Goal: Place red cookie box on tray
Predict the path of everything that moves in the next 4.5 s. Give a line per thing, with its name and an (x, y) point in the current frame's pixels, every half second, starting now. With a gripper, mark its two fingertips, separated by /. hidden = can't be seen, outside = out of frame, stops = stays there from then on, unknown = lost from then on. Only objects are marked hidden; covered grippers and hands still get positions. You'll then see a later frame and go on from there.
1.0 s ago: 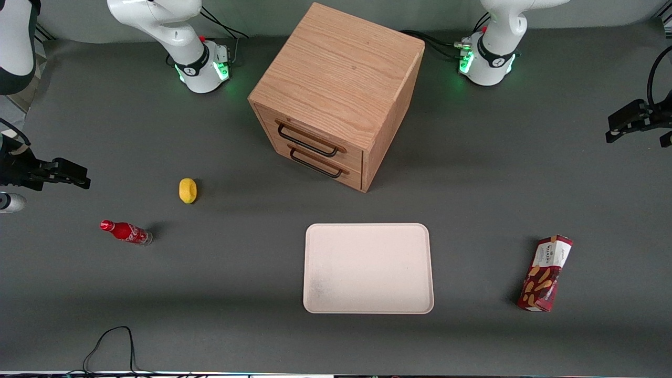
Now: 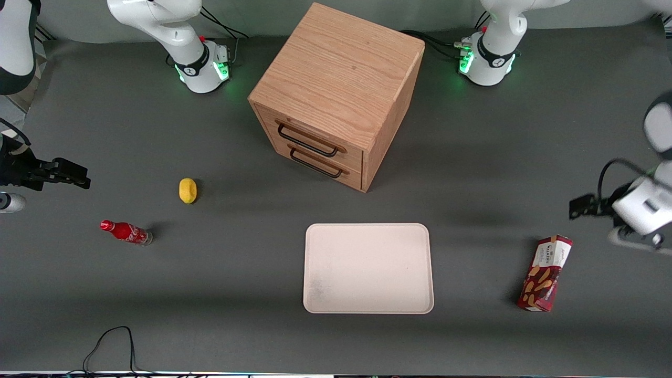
red cookie box: (546, 274) (546, 274) (549, 275) (558, 278) (542, 249) (448, 250) (427, 263) (421, 267) stops
gripper: (572, 216)/(613, 223) (547, 263)/(581, 277) (545, 268)/(559, 274) (563, 274)/(564, 275) (547, 245)/(548, 245) (452, 247)/(453, 247) (423, 263)/(423, 263) (418, 270)/(434, 270) (452, 265)/(486, 260) (526, 217)/(564, 209)

